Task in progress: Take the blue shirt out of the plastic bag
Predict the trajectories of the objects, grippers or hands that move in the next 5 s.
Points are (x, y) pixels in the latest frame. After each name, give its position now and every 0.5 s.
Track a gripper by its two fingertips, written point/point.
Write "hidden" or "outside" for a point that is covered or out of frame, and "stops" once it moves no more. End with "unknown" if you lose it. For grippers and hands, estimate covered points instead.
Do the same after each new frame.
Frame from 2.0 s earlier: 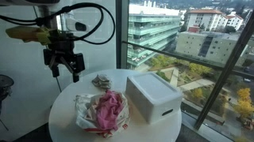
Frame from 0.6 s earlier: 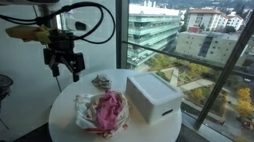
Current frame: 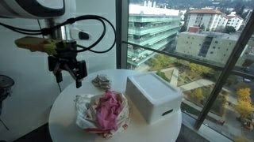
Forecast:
pink cloth: (109, 110) (109, 110) (109, 110) (109, 111) (108, 111) (111, 104) (120, 86) (131, 75) (141, 75) (141, 74) (139, 51)
peach garment: (104, 109) (104, 109) (104, 109) (104, 110) (104, 110) (105, 107) (111, 101) (118, 97) (124, 98) (125, 97) (125, 86)
gripper: (79, 87)/(61, 82) (90, 110)/(76, 105) (103, 111)/(90, 107) (108, 116)/(97, 112) (103, 116)/(98, 114) (103, 112)/(101, 111) (114, 90)/(111, 90) (127, 74)/(125, 74) (138, 76)/(137, 76) (141, 79)/(140, 79) (133, 53)/(132, 53)

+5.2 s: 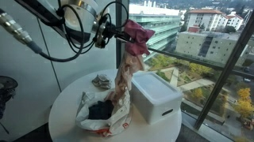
pink cloth: (138, 38) (146, 41) (150, 49) (152, 60) (154, 71) (161, 88) (166, 89) stops
peach garment: (125, 80) (132, 82) (134, 85) (132, 89) (131, 93) (131, 93) (133, 91) stops
gripper: (134, 42)/(133, 42) (143, 41)/(142, 41) (151, 50)/(149, 50) (147, 60)/(146, 59) (151, 73)/(149, 72) (149, 80)/(144, 77) (139, 84)/(132, 80) (115, 102)/(107, 97) (97, 118)/(86, 113) (103, 117)/(91, 114) (106, 113)/(94, 111)

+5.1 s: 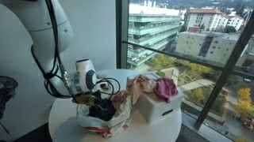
peach garment: (133, 91) (133, 91) (134, 91) (134, 91) (134, 91) (134, 91) (133, 93) (133, 93) (132, 94) (130, 96) (128, 97)
dark blue shirt: (102, 111) (104, 111) (105, 111) (107, 109) (109, 106) (110, 102) (114, 93) (122, 87) (127, 81) (130, 66) (132, 53)
white and red plastic bag: (104, 115) (106, 115) (107, 115) (107, 115) (108, 115) (108, 115) (107, 119) (106, 119) (108, 118) (109, 115) (110, 114)
gripper: (105, 113)/(94, 111) (109, 115)/(98, 114) (107, 117)/(101, 116) (105, 116)/(103, 115) (102, 113)/(100, 112) (109, 100)/(107, 101) (115, 77)/(114, 79) (125, 66)/(124, 68) (135, 58)/(133, 58) (137, 44)/(136, 45) (135, 26)/(134, 27)

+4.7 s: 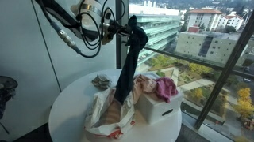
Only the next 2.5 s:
dark blue shirt: (131, 59) (134, 48) (138, 49) (141, 56) (144, 65) (147, 74)
gripper: (136, 34)/(134, 35) (137, 25)/(135, 26) (142, 26)/(140, 27) (151, 40)/(149, 40) (154, 43)/(149, 44) (150, 41)/(143, 41)

